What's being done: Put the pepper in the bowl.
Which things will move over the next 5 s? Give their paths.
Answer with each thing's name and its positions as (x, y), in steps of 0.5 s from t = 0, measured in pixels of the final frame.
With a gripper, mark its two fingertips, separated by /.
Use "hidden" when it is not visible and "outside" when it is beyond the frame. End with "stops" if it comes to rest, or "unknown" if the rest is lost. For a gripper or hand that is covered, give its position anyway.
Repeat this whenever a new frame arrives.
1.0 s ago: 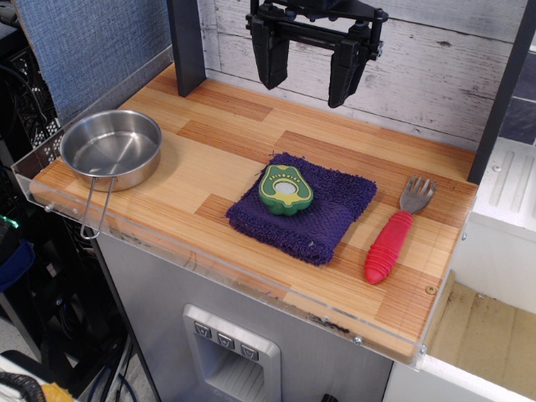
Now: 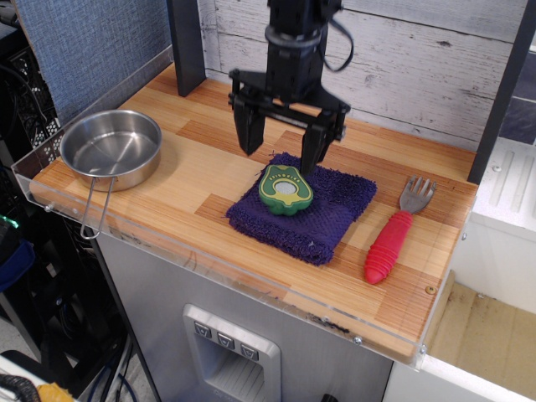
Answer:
green toy pepper half: (286, 190) (286, 190) (289, 192) (278, 188) (276, 173) (211, 107) (152, 116) (117, 132) (99, 153) stops
black robot gripper: (250, 153)/(307, 173) (247, 172)/(303, 193) (253, 193)/(305, 213) (251, 197)/(300, 213) (248, 183)/(300, 199) (184, 124)/(235, 131) (127, 134)/(175, 139) (93, 148)/(140, 153) (74, 166)/(121, 172) (68, 160)/(121, 166) (64, 157)/(121, 163)

